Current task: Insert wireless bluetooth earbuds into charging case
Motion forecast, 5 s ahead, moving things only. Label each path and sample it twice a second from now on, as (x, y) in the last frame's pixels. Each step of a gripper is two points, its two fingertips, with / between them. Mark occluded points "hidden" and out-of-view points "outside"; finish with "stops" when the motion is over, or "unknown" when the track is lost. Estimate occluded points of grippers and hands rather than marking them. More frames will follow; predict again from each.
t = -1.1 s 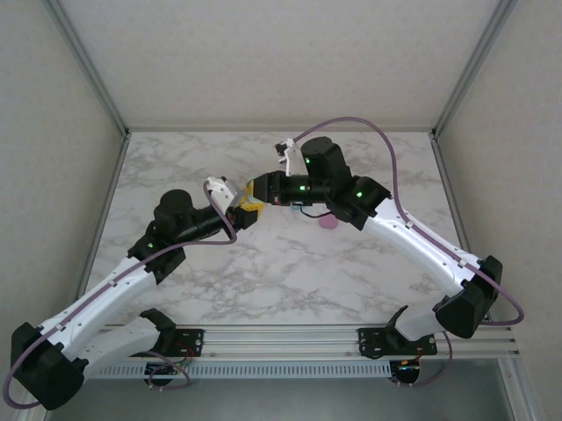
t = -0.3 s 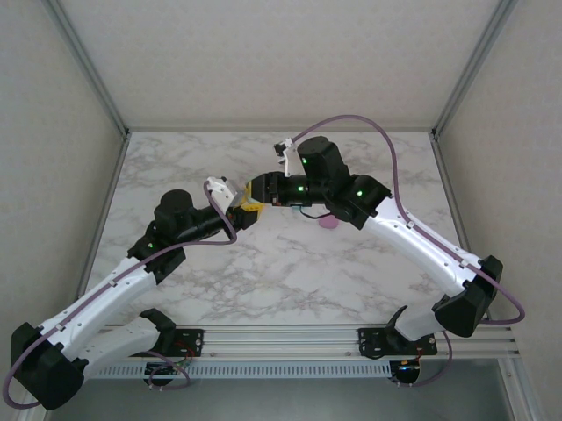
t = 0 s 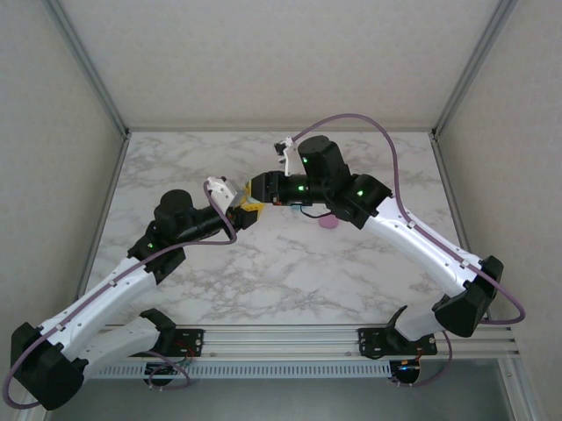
mint green earbud charging case: (256, 192) (256, 192) (260, 193) (261, 193) (261, 190) (261, 188) (268, 196) (288, 225) (300, 243) stops
robot's left gripper: (256, 195)/(262, 205) (256, 195)/(262, 205) (257, 197)/(263, 207) (259, 197)/(264, 208) (260, 187)/(266, 198) (261, 186)/(267, 196) (258, 185)/(269, 204) (234, 180)/(256, 201) (227, 177)/(255, 201) (224, 177)/(254, 200) (178, 181)/(213, 187)
robot's right gripper: (248, 188)/(256, 188) (253, 183)/(262, 183) (283, 166)/(295, 167) (258, 171)/(271, 174) (264, 187)/(273, 192) (259, 184)/(261, 189) (270, 188)/(272, 191) (303, 231)/(308, 235) (294, 235)/(299, 239) (308, 238)/(321, 246) (377, 202)/(410, 211)

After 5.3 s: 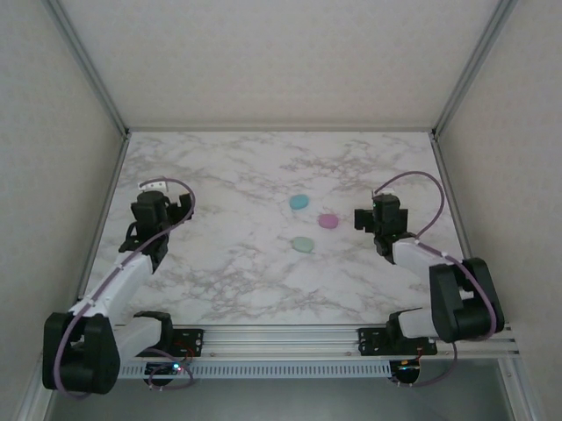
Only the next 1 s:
robot's left gripper: (151, 200)/(184, 197) (160, 201)/(191, 200) (165, 205)/(195, 204)

